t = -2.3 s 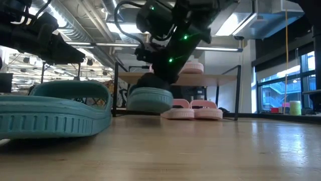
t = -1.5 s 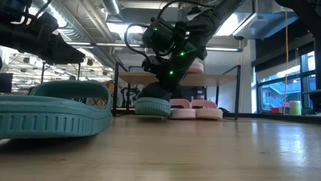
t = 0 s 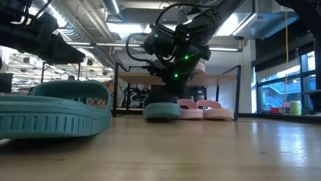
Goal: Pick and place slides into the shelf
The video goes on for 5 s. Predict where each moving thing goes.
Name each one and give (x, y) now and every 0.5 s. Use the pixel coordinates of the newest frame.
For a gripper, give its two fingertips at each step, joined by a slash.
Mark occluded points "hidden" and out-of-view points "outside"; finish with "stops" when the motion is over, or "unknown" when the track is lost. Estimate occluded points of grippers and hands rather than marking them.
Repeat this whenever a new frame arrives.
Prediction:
teal slide: (161, 108) (158, 109) (158, 109) (158, 109) (158, 109) (156, 109) stops
robot's right gripper: (164, 105)/(168, 101) (160, 105)/(164, 102) (164, 107)/(168, 103) (162, 109)/(169, 103) (159, 111)/(169, 104) (157, 108)/(167, 102) (160, 108)/(170, 100) (160, 105)/(170, 98) (161, 98)/(170, 95) (136, 85)/(145, 88) (128, 101)/(137, 105)

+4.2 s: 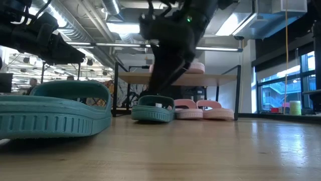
robot's right gripper: (150, 92)/(158, 93) (127, 85)/(136, 92) (129, 102)/(138, 105) (134, 106)/(144, 107) (137, 106)/(147, 104) (145, 109)/(155, 107) (146, 112)/(155, 108) (149, 110)/(157, 104) (148, 109)/(158, 104) (145, 107)/(154, 102) (135, 92)/(143, 87)

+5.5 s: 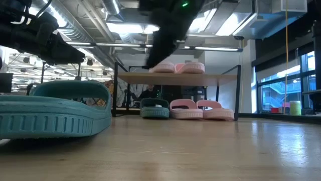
wooden shelf with black frame: (177, 88) (177, 88) (177, 88) (177, 88) (174, 88) (170, 88) (166, 88) stops
robot's left gripper: (83, 61)/(84, 58) (83, 61)/(84, 58) (83, 61)/(84, 58) (83, 61)/(84, 58) (83, 61)/(84, 58) (83, 61)/(84, 58) (83, 61)/(84, 58) (83, 61)/(84, 58) (83, 61)/(84, 58) (84, 60)/(84, 57) (87, 44)/(85, 37)
robot's right gripper: (144, 68)/(150, 66) (197, 31)/(201, 28) (222, 38)/(235, 33) (229, 57)/(243, 53) (233, 75)/(246, 71) (221, 78)/(235, 77) (215, 77)/(229, 77) (218, 59)/(231, 59) (206, 21)/(216, 26) (202, 11)/(205, 22) (223, 41)/(215, 52)

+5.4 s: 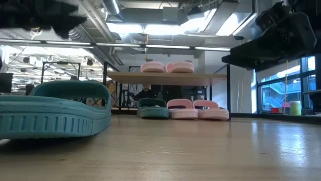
teal slide: (54, 111) (54, 111) (54, 111) (54, 111) (54, 111) (55, 110) (59, 106) (81, 94) (108, 97) (117, 98) (121, 101)
robot's left gripper: (86, 20)/(79, 11) outside (115, 19)/(104, 16) (97, 76)/(89, 88) (92, 91)/(85, 104) (95, 93)/(90, 106) (98, 92)/(94, 104) (115, 87)/(114, 88) (121, 89)/(121, 90) (127, 92)/(127, 92) (129, 93)/(129, 93)
robot's right gripper: (230, 50)/(221, 58) (231, 59)/(223, 66) (234, 72)/(226, 78) (236, 76)/(227, 81) (236, 76)/(227, 80) (236, 77)/(227, 81) (237, 81)/(228, 84) stops

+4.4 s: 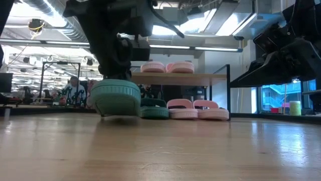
teal slide: (116, 98) (120, 100) (122, 104) (122, 107) stops
robot's left gripper: (127, 91)/(127, 91) (128, 93)/(128, 93) (129, 102)/(129, 102) (126, 102)/(126, 102) (125, 101)/(125, 103) (125, 100)/(125, 105) (126, 100)/(126, 107) (125, 100)/(125, 108) (124, 96)/(124, 102) (122, 97)/(122, 103) (121, 91)/(120, 97)

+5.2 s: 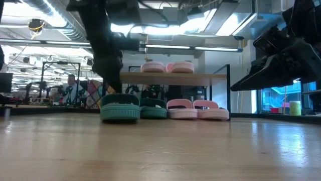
robot's left gripper: (119, 85)/(119, 91) (135, 75)/(130, 71) (128, 109)/(125, 111) (118, 113)/(116, 117) (120, 108)/(119, 114) (121, 107)/(122, 113) (120, 104)/(116, 103) (136, 36)/(133, 30) (109, 39)/(106, 33) (95, 41)/(91, 34) (90, 52)/(86, 45)
robot's right gripper: (240, 87)/(230, 89) (240, 86)/(230, 89) (240, 86)/(230, 89) (240, 87)/(230, 89) (240, 87)/(231, 89) (240, 87)/(231, 90) (237, 80)/(229, 84) (213, 45)/(212, 51) (237, 40)/(235, 45) (258, 33)/(254, 41) (257, 34)/(253, 43)

